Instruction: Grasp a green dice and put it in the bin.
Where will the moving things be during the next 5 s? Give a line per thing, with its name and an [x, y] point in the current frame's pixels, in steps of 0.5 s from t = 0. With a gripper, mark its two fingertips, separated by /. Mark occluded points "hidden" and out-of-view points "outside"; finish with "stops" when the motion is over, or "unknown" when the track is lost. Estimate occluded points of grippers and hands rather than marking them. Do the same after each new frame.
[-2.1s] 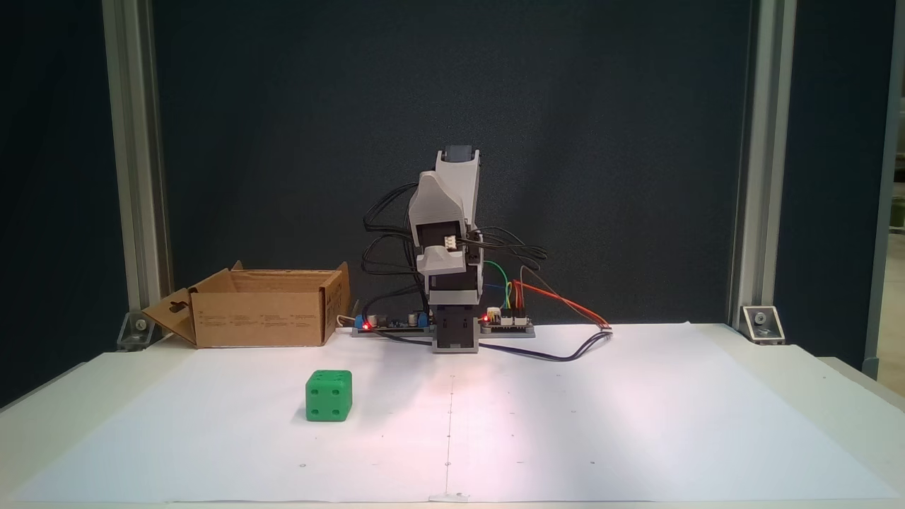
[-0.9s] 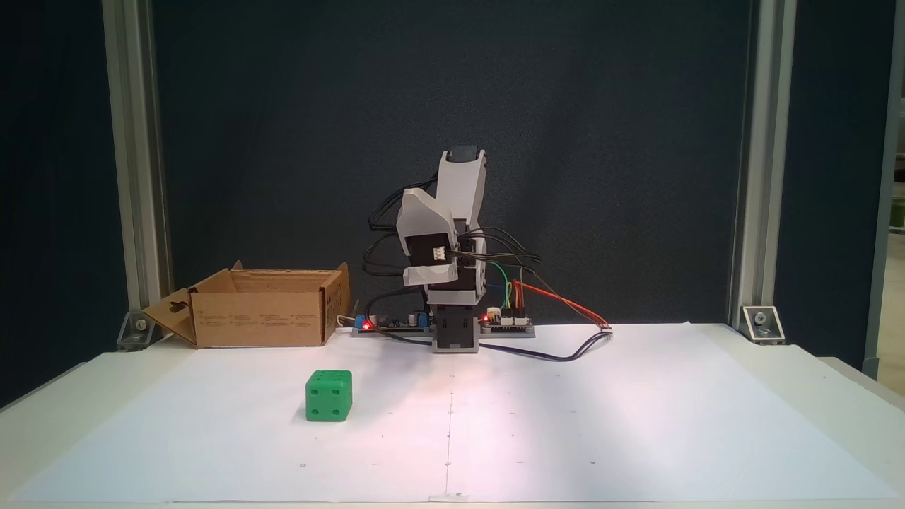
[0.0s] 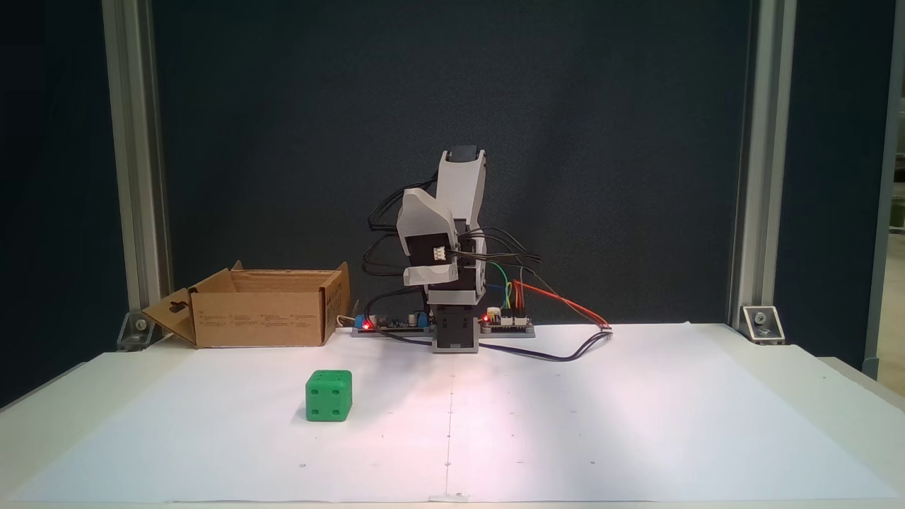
gripper: [430, 160]/[432, 213] [426, 202]/[431, 262] [378, 149]/[389, 213] [313, 239]/[337, 267] [332, 277]/[343, 282] [302, 302]/[318, 303] [312, 322]/[325, 319] [308, 353]/[321, 349] [301, 384]/[317, 374] [309, 402]/[322, 391] [299, 417]/[314, 407]

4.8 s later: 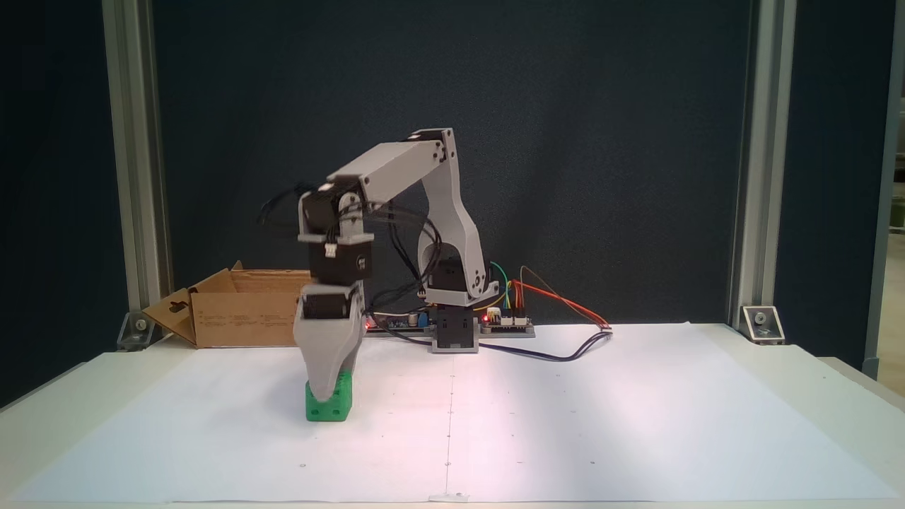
green dice: [330, 396] [330, 396] [330, 396] [327, 383] [314, 316] [301, 249] [274, 263] [257, 271] hidden hidden hidden
gripper: [303, 409]/[317, 399] [300, 428]/[315, 416] [301, 431]/[315, 419] [295, 431]/[307, 422] [319, 378]/[325, 374] [216, 239]/[244, 249] [206, 232]/[229, 242] [202, 275]/[225, 283] [161, 245]/[209, 265] [179, 105]/[228, 166] [419, 224]/[433, 276]

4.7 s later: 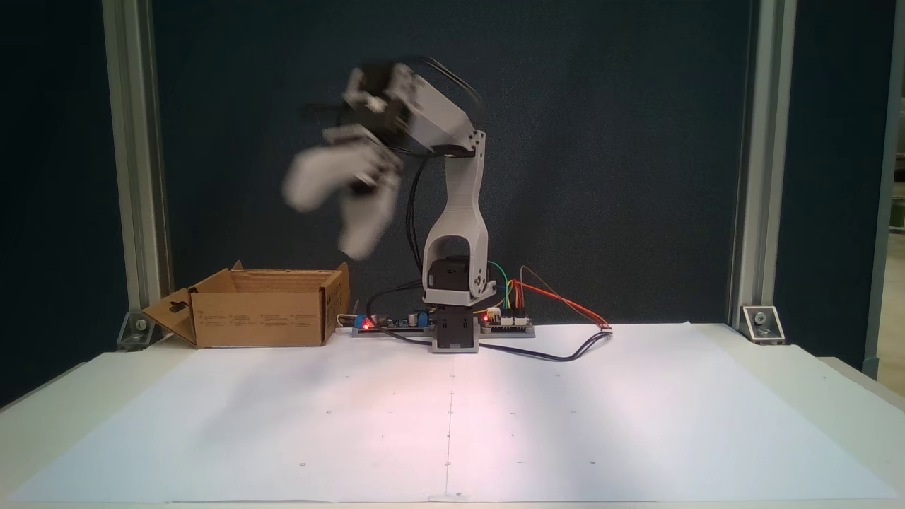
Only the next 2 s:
gripper: [306, 177]/[342, 229] [439, 181]/[449, 246] [443, 148]/[451, 216] [445, 161]/[452, 222] [447, 160]/[453, 215]

